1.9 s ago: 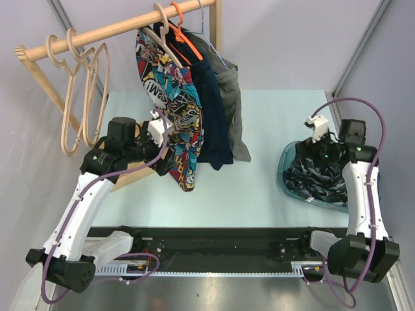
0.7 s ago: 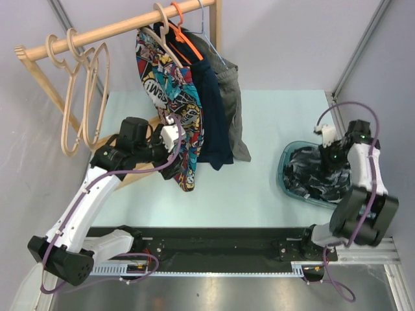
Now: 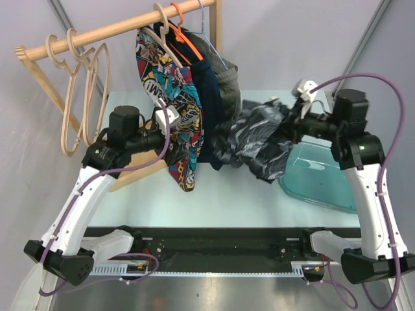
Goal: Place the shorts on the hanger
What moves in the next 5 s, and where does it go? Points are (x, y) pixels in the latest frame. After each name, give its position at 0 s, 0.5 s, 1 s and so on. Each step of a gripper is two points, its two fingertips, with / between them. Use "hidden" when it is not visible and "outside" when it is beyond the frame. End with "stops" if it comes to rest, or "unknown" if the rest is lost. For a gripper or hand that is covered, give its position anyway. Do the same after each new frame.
dark patterned shorts: (255, 139) (249, 176) (248, 211) (248, 212) (248, 209) (243, 200) (236, 199) (232, 202) stops
robot's left gripper: (177, 132)/(190, 152) (178, 151)/(187, 172) (187, 167)/(191, 187) (188, 166)/(192, 187) (180, 162)/(187, 182) (176, 151)/(186, 169) (171, 150)/(182, 169) (179, 178)/(182, 198) (200, 189)/(203, 210) (196, 192)/(202, 203) (183, 195)/(183, 195)
robot's right gripper: (269, 125)/(269, 125) (244, 171)/(244, 170) (266, 212)/(261, 187) (237, 194)/(239, 173) (240, 206)/(240, 205) (224, 144)/(224, 144) (248, 213)/(245, 189) (233, 209)/(231, 185) (234, 195)/(234, 195) (236, 194)/(236, 194) (247, 199)/(248, 193)

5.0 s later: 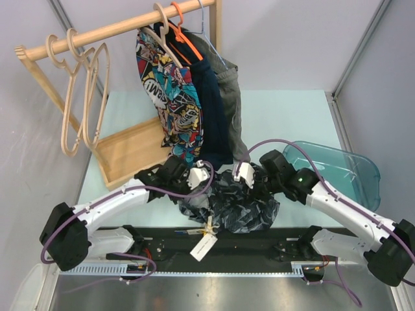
dark patterned shorts: (231, 201) (230, 200) (230, 200) (230, 200) (231, 200) (231, 200) (233, 195) (231, 188) (223, 189) stops
robot's left gripper: (183, 195)/(183, 195) (187, 188)/(187, 188) (183, 187)/(188, 191) (179, 184)/(190, 190) (184, 183)/(195, 192) (190, 192)/(191, 193) (190, 160)/(190, 160) (182, 155)/(182, 155) (177, 155)/(177, 155) (174, 154)/(174, 154) (169, 155)/(169, 155)
robot's right gripper: (247, 199)/(249, 192) (218, 198)/(220, 182) (203, 202)/(206, 184) (209, 188)/(210, 184) (212, 178)/(212, 178) (225, 178)/(225, 178) (267, 163)/(267, 163) (254, 165)/(256, 161) (231, 188)/(234, 167) (227, 202)/(222, 182) (239, 180)/(239, 180)

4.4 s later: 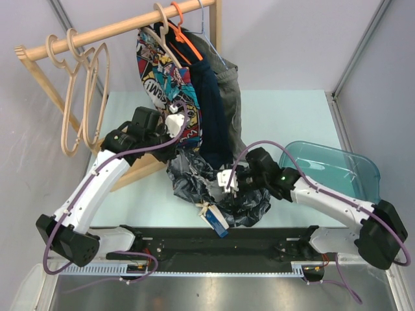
dark patterned shorts: (220, 189) (220, 188) (221, 183) (219, 159) (211, 150) (213, 179) (215, 191) stops
robot's left gripper: (175, 154)/(175, 154) (170, 155)/(170, 155) (170, 150)/(170, 150) (164, 118)/(164, 118) (146, 108)/(146, 108) (169, 149)/(169, 149) (175, 172)/(176, 173) (169, 147)/(180, 165) (82, 84)/(115, 91) (75, 101)/(100, 98) (93, 100)/(98, 99)
robot's right gripper: (226, 199)/(223, 178) (234, 187)/(234, 185) (254, 154)/(254, 154) (273, 119)/(273, 119) (271, 103)/(271, 103) (247, 152)/(247, 152) (235, 192)/(235, 190) (237, 183)/(243, 161) (229, 156)/(241, 135) (225, 159)/(236, 136) (225, 158)/(236, 135)

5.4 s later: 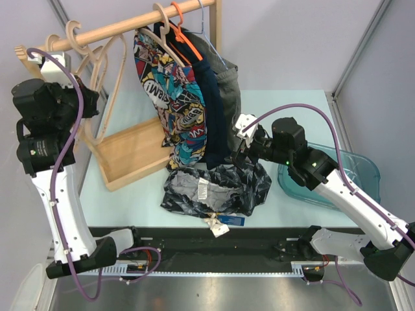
beige hanger: (100, 83) (102, 94) (146, 138) (182, 162) (205, 167) (219, 166) (240, 175) (237, 185) (230, 183) (213, 176) (206, 175)
beige hanger: (75, 95) (75, 95) (78, 95) (80, 93) (79, 89) (80, 88) (82, 89) (82, 89) (84, 88) (81, 89) (80, 90)
robot's left gripper: (96, 92)/(96, 92) (96, 108)/(96, 108) (120, 162)/(120, 162) (149, 171)/(149, 171) (173, 172)/(173, 172) (184, 158)/(185, 169) (178, 160)/(184, 172) (168, 167)/(176, 177) (173, 169)/(173, 169) (170, 167)/(170, 167) (173, 171)/(175, 173)
robot's right gripper: (225, 158)/(236, 135) (225, 158)/(237, 134) (223, 163)/(232, 136) (216, 175)/(221, 144) (212, 175)/(215, 150) (225, 163)/(225, 163) (252, 174)/(252, 174) (247, 181)/(247, 181) (237, 181)/(237, 180) (221, 174)/(221, 174) (210, 176)/(210, 176)

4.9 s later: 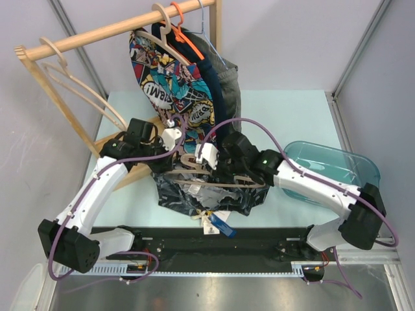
dark patterned shorts: (211, 189) (210, 190) (206, 191) (205, 191) (204, 190) (203, 190) (205, 190) (206, 190) stops
beige hanger: (206, 175) (205, 176) (202, 177) (200, 173) (198, 171) (195, 170) (196, 174) (204, 174) (206, 173) (207, 173) (206, 178)
beige hanger: (81, 89) (76, 93) (75, 95) (74, 96) (76, 96) (77, 95) (80, 91) stops
robot's left gripper: (173, 169)/(173, 169) (157, 162)/(163, 180) (172, 174)/(171, 184) (171, 178)/(171, 178) (172, 178)/(172, 178) (168, 180)/(168, 180) (165, 184)/(165, 185) (177, 180)/(177, 181) (182, 179)/(182, 179) (181, 180)/(181, 180) (179, 185)/(179, 185)
robot's right gripper: (211, 174)/(211, 174) (210, 176)/(210, 176) (208, 177)/(208, 177) (227, 178)/(231, 165) (232, 197)/(241, 188) (240, 186)/(240, 186) (260, 166)/(260, 166) (257, 162)/(257, 162) (247, 165)/(252, 161) (226, 173)/(231, 159) (217, 175)/(218, 170)

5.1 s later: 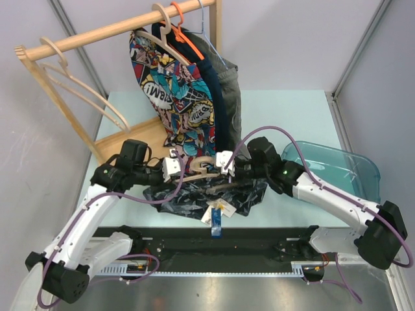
dark patterned shorts: (207, 194) (213, 194) (211, 195) (208, 193) (202, 201) (201, 203) (201, 201) (199, 202) (196, 205) (181, 203) (171, 203)
beige hanger: (206, 179) (214, 180) (215, 181) (211, 178) (208, 186) (206, 189) (202, 187) (198, 188) (190, 190) (174, 188) (160, 181)
robot's left gripper: (178, 185)/(179, 186) (172, 188)/(173, 196) (159, 191)/(160, 197) (154, 167)/(158, 182) (150, 184)/(154, 199) (163, 179)/(166, 193) (172, 189)/(173, 195) (159, 192)/(161, 202) (156, 190)/(159, 207) (160, 197)/(160, 201) (142, 194)/(142, 194)
robot's right gripper: (218, 175)/(218, 175) (228, 174)/(228, 174) (233, 174)/(233, 174) (227, 174)/(227, 174) (221, 179)/(221, 179) (218, 184)/(218, 184) (214, 180)/(214, 180) (215, 182)/(215, 181) (202, 183)/(202, 183) (183, 180)/(183, 180) (170, 176)/(165, 153)

